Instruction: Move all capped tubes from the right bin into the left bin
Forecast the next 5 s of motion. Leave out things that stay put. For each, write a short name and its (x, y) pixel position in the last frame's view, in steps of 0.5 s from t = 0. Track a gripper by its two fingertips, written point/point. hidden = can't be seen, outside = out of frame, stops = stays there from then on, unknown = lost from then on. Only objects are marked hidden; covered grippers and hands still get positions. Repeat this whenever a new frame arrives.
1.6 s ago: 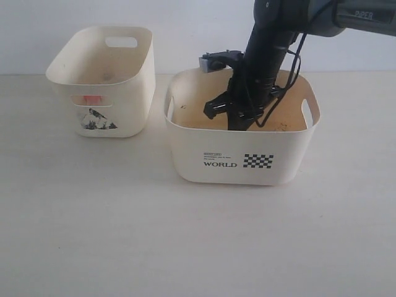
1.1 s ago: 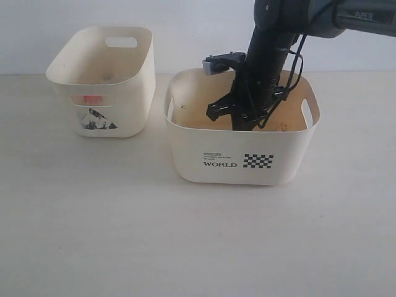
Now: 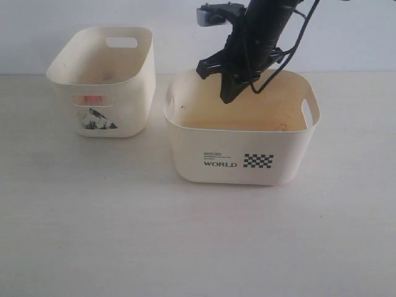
robot's right gripper: (224, 99)/(224, 99) (224, 111)/(224, 111) (227, 111)/(227, 111) (239, 106)/(239, 106) (229, 139)/(229, 139) (227, 161)/(227, 161) (211, 161)/(245, 165) (211, 169)/(243, 174) (225, 166)/(225, 166) (225, 121)/(225, 121) (227, 126)/(227, 126)

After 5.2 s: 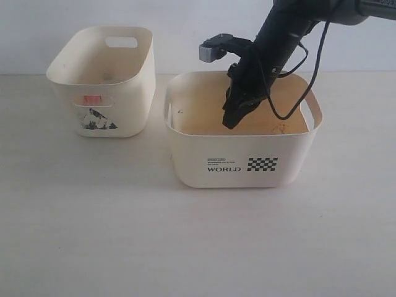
cream bin with WORLD print: (243, 129) (243, 129) (243, 129) (243, 129) (243, 129) (243, 129) (225, 115) (232, 117) (245, 126) (239, 148) (236, 147)
robot's right gripper: (226, 124)/(226, 124) (230, 94)/(230, 94) (211, 115)/(235, 99) (230, 145)/(249, 124) (231, 154)/(239, 129) (229, 148)/(229, 147) (209, 89)/(209, 89) (210, 85)/(211, 85) (219, 91)/(219, 91) (204, 157)/(205, 157) (194, 137)/(208, 120)

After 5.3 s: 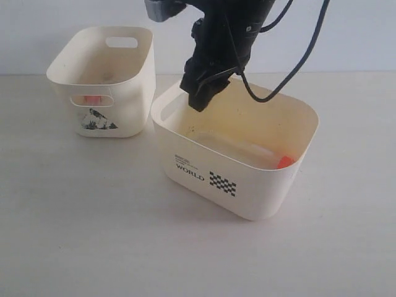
cream bin with WORLD print: (235, 145) (235, 145) (235, 145) (235, 144) (235, 141) (233, 141) (230, 136) (225, 143) (226, 144) (238, 134) (235, 138)
clear tube with orange cap: (269, 155) (269, 155) (269, 155) (269, 155) hidden hidden (264, 152) (257, 158) (257, 159) hidden hidden
robot's right gripper: (193, 107)/(208, 91) (244, 106)/(244, 106) (255, 157)/(272, 136) (261, 163)/(282, 134) (262, 169)/(281, 140) (257, 167)/(277, 139) (261, 153)/(284, 123) (235, 165)/(256, 134) (242, 181)/(263, 152) (248, 175)/(267, 154) (248, 172)/(261, 161)

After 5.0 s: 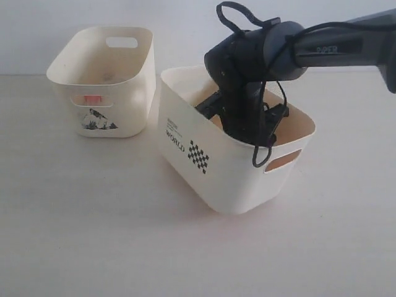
clear tube with orange cap: hidden (210, 89) (111, 38) (91, 43) (107, 86) (106, 90) stops
robot's right gripper: (248, 172)/(261, 161) (233, 86)/(248, 73) (86, 16)/(107, 11) (75, 38)/(94, 31) (86, 31)/(87, 31) (101, 44)/(101, 43) (156, 24)/(156, 24) outside outside outside outside

